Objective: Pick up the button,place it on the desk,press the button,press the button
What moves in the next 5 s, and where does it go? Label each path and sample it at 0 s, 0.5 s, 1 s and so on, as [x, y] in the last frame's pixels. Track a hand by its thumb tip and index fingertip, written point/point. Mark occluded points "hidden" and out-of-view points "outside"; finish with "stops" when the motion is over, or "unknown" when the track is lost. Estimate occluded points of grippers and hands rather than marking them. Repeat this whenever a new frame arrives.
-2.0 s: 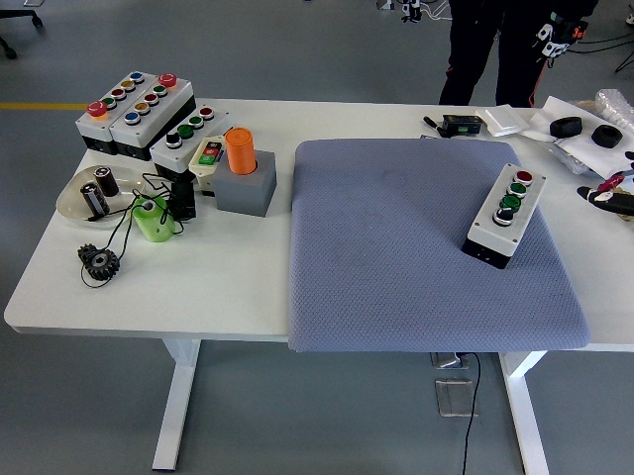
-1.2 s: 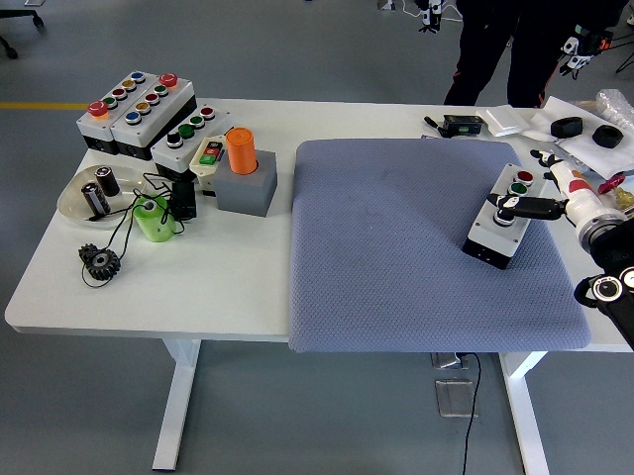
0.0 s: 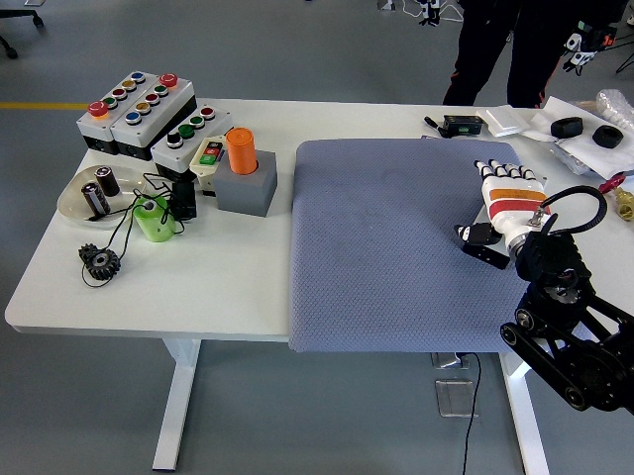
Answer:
white four-button control box: [504, 216] [517, 215] [525, 214] [528, 214] [528, 215] [530, 215] [550, 213] [541, 196] [501, 178] [455, 189] [421, 239]
white five-fingered robot hand: [455, 228]/[474, 163] [483, 234]/[505, 169] [499, 237]/[526, 182] [510, 227]/[550, 176] [507, 232]/[551, 188] [511, 233]/[555, 190] [534, 231]/[578, 188] [526, 218]/[565, 171] [495, 206]/[516, 145] [457, 223]/[457, 152] [436, 270]/[411, 205]

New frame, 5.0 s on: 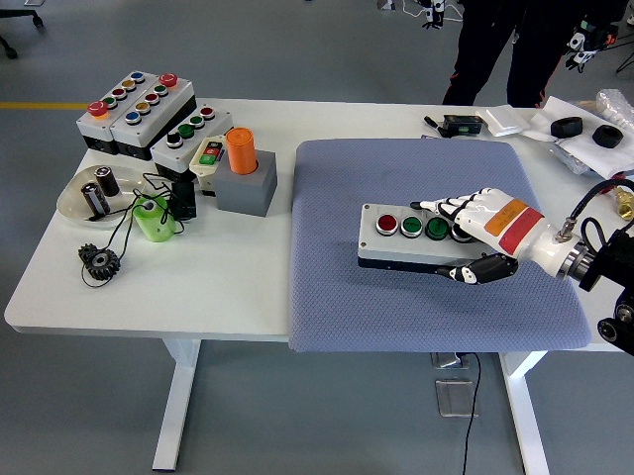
white four-button control box: [421, 239] [417, 256] [429, 261] [441, 257] [452, 258] stops
white five-fingered robot hand: [436, 270]/[411, 205] [432, 285]/[401, 224] [444, 287]/[413, 227] [455, 285]/[426, 223] [466, 286]/[438, 222] [477, 288]/[445, 219] [467, 269]/[435, 192] [444, 236]/[426, 157] [430, 262]/[421, 236] stops

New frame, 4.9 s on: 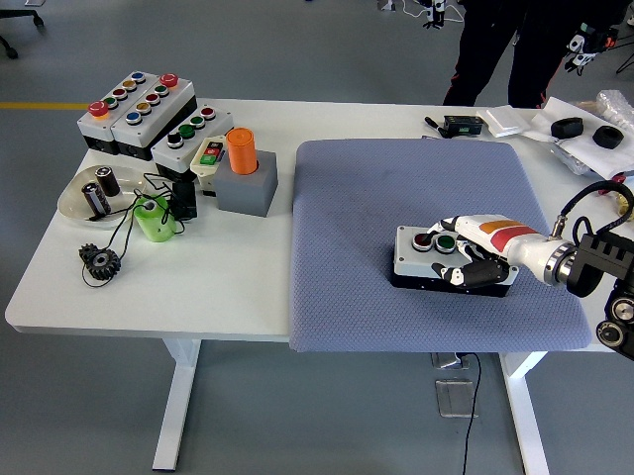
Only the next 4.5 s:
white five-fingered robot hand: [433, 266]/[422, 240] [443, 249]/[436, 226] [457, 255]/[447, 236] [456, 266]/[447, 243] [484, 193]/[476, 173] outside outside outside outside outside

